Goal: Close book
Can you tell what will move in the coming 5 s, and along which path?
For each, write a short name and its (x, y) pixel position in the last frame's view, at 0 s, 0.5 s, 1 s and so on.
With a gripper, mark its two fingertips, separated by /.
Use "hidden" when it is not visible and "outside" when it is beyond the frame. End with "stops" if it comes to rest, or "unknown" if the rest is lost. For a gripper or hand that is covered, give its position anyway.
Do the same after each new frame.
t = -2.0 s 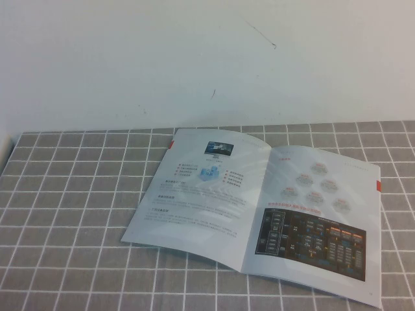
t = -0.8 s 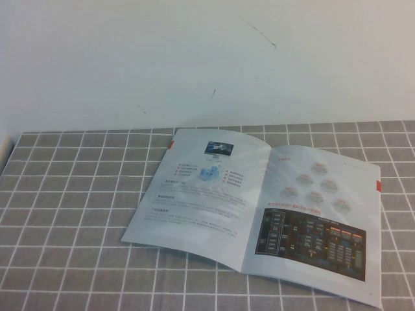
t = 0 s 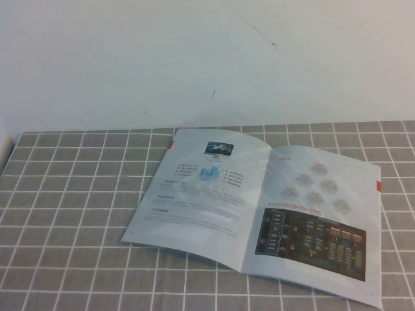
white printed book: (255, 209) (255, 209) (255, 209) (255, 209) (255, 209) (255, 209) (255, 209) (268, 209) (290, 209) (313, 209) (315, 222)
left gripper: outside outside outside (58, 202)/(59, 214) (124, 159)/(124, 169) (141, 160)/(140, 168) (148, 168)/(147, 175) (172, 168)/(171, 175) (208, 162)/(208, 169) (244, 156)/(244, 163) (217, 77)/(215, 86)
right gripper: outside outside outside outside (359, 185)/(364, 194) (346, 206)/(351, 215) (339, 217)/(344, 226) (342, 214)/(347, 223) (346, 209)/(351, 218) (350, 203)/(356, 213) (343, 187)/(348, 196)

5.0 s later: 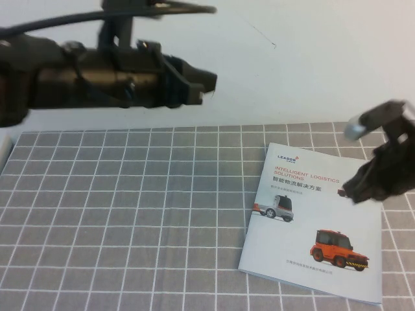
left gripper: (217, 77)/(215, 86) (121, 19)/(117, 34) (34, 165)/(34, 175) outside outside outside outside outside outside outside outside
right gripper: (343, 187)/(348, 196) (335, 213)/(340, 223) outside outside outside outside outside outside outside outside outside

